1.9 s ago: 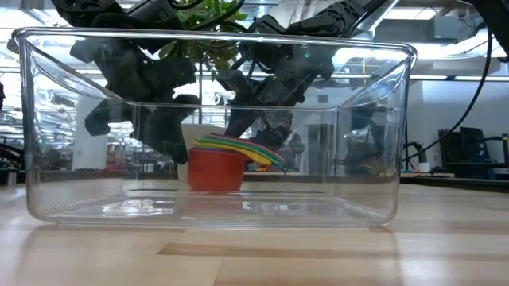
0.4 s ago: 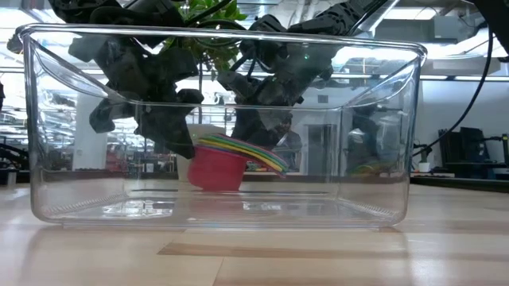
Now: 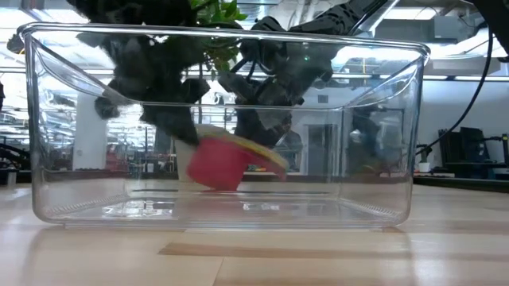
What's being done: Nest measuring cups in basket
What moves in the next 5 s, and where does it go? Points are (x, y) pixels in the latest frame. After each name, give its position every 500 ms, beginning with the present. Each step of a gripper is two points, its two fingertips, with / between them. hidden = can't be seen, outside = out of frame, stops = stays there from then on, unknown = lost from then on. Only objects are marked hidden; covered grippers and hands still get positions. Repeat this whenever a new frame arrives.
clear plastic basket: (224, 127) (224, 127) (224, 127) (244, 127) (264, 128) stops
purple measuring cup: (238, 144) (245, 142) (234, 130) (232, 137) (231, 143) (234, 146) stops
robot's left gripper: (204, 144)/(203, 144) (215, 132)/(215, 132) (198, 148)/(197, 148) (199, 163)/(198, 163) (190, 157)/(189, 157) (189, 152)/(188, 152) (176, 163)/(175, 163) (128, 162)/(127, 162) (100, 166)/(100, 166) (126, 141)/(126, 141) (138, 136)/(138, 136)
robot's right gripper: (219, 149)/(225, 155) (226, 151)/(229, 154) (219, 141)/(223, 144) (218, 139)/(222, 143) (213, 135)/(226, 148) (219, 132)/(236, 149) (225, 125)/(242, 141) (284, 55)/(293, 73) (366, 49)/(375, 60) (359, 56)/(359, 82) (278, 34)/(277, 62)

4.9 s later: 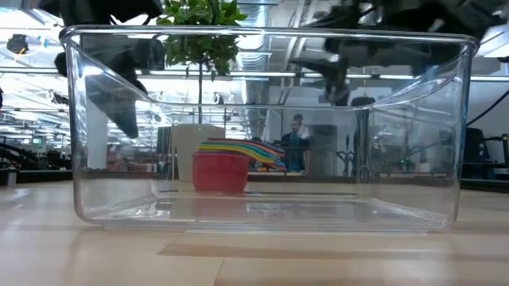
robot's left gripper: (134, 138)/(134, 138) (167, 121)/(168, 120) (185, 115)/(189, 112) (186, 116)/(190, 112) (211, 90)/(217, 84) (180, 62)/(190, 59) (182, 57)/(195, 53) (171, 63)/(198, 56) (161, 62)/(190, 55) (153, 57)/(183, 49) (154, 54)/(184, 46)
robot's right gripper: (295, 29)/(292, 58) (269, 2)/(260, 32) outside (282, 3)/(274, 27) (287, 67)/(285, 80) (308, 82)/(305, 98) (308, 82)/(305, 98) (308, 81)/(305, 98) (294, 110)/(291, 134) (272, 114)/(271, 146) (268, 130)/(269, 161)

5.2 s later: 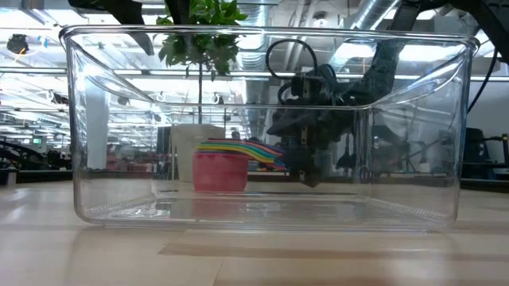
stack of colorful measuring cups: (230, 164) (225, 163) (216, 163) (211, 162) (208, 160) (208, 150) (209, 120) (231, 70) (277, 34) (295, 28) (298, 31)
purple measuring cup: (237, 148) (232, 147) (225, 146) (220, 145) (215, 142) (214, 131) (213, 101) (235, 45) (286, 8) (307, 3) (309, 3)
robot's left gripper: (154, 54)/(184, 46) (155, 54)/(185, 45) (154, 54)/(184, 45) (151, 55)/(179, 46) (147, 55)/(174, 47) (140, 56)/(166, 49) (133, 56)/(159, 51) (118, 56)/(141, 56) (133, 47)/(152, 45) (134, 47)/(152, 46) (158, 49)/(177, 45)
robot's right gripper: (267, 129)/(268, 161) (245, 130)/(246, 163) (236, 128)/(236, 163) (221, 140)/(225, 172) (216, 146)/(217, 154) (214, 126)/(214, 134) (214, 101)/(214, 109) (240, 28)/(237, 37) outside/(322, 7) outside/(327, 12) outside/(345, 2)

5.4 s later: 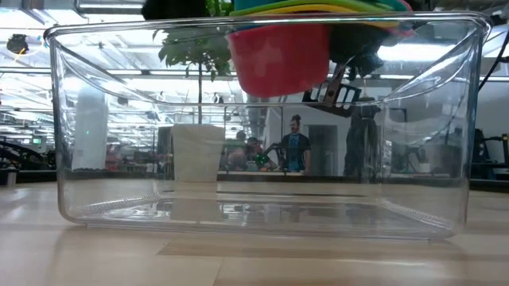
clear plastic basket: (268, 124) (275, 124) (280, 124) (280, 125) (281, 127) (282, 128) stops
stack of colorful measuring cups: (300, 33) (296, 64) (296, 101) (295, 140) (284, 145) (287, 146) (289, 147) stops
purple measuring cup: (310, 4) (306, 32) (305, 70) (309, 129) (302, 154) (302, 163) (304, 163) stops
robot's left gripper: (223, 45)/(247, 23) (233, 64)/(260, 41) (233, 63)/(259, 38) (235, 62)/(261, 36) (237, 57)/(263, 27) (230, 62)/(253, 36) (159, 30)/(168, 8) (230, 6)/outside outside outside (294, 18)/(294, 18)
robot's right gripper: outside/(346, 2) outside/(344, 11) (334, 25)/(329, 63) (332, 17)/(324, 75) (325, 30)/(319, 77) (318, 37)/(314, 78) outside/(345, 10) (362, 40)/(356, 51) (348, 35)/(343, 41) (286, 57)/(286, 57) (312, 82)/(312, 82)

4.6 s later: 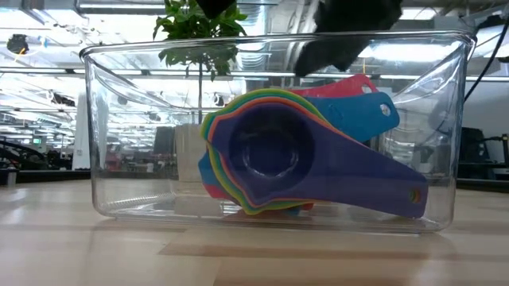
clear plastic basket: (282, 131) (282, 131) (282, 131) (281, 131) (275, 129) (266, 127) (266, 127) (268, 126) (280, 122) stops
stack of colorful measuring cups: (291, 147) (291, 147) (291, 147) (291, 147) (285, 148) (274, 149) (272, 149) (272, 147) (279, 143) stops
purple measuring cup: (307, 163) (307, 163) (307, 163) (307, 163) (306, 161) (305, 157) (299, 158) (280, 164) (220, 176) (208, 185) (208, 186)
robot's left gripper: outside (296, 15)/(296, 15) (288, 56)/(288, 56) (285, 75)/(285, 75) (272, 86)/(272, 86) (261, 96)/(261, 96) (266, 101)/(266, 101) (254, 110)/(254, 110) (259, 87)/(259, 87) (231, 60)/(231, 60) (196, 85)/(196, 85)
robot's right gripper: (292, 67)/(292, 68) (309, 83)/(309, 84) (301, 87)/(301, 88) (288, 88)/(288, 88) (274, 73)/(274, 74) (257, 103)/(257, 104) (267, 103)/(267, 103) (280, 100)/(279, 101) (296, 109)/(296, 110) (281, 103)/(281, 103) (271, 106)/(271, 107)

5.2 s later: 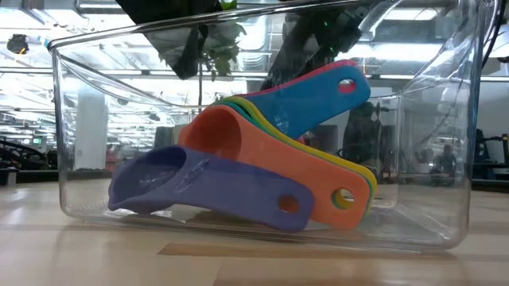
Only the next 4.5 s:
clear plastic basket: (282, 122) (282, 122) (284, 122) (286, 123) (311, 125) (330, 126) (330, 126) (334, 128) (337, 130) (338, 130)
stack of colorful measuring cups: (278, 145) (278, 145) (290, 130) (305, 110) (333, 109) (357, 115) (368, 146) (372, 152) (373, 152) (371, 145)
purple measuring cup: (208, 187) (208, 187) (197, 182) (180, 176) (209, 179) (233, 184) (231, 193) (235, 196) (241, 196) (242, 195)
robot's left gripper: (188, 79)/(188, 79) (192, 117)/(192, 117) (221, 118)/(221, 118) (227, 120)/(227, 120) (249, 83)/(249, 83) (247, 81)/(247, 81) (246, 84)/(246, 84) (286, 109)/(286, 109) (280, 135)/(280, 135) (320, 96)/(320, 96)
robot's right gripper: (266, 99)/(266, 99) (261, 102)/(261, 102) (259, 107)/(259, 107) (262, 137)/(262, 138) (258, 137)/(258, 138) (284, 110)/(284, 112) (315, 110)/(314, 111) (341, 110)/(341, 111) (361, 117)/(360, 118) (356, 117)/(355, 118)

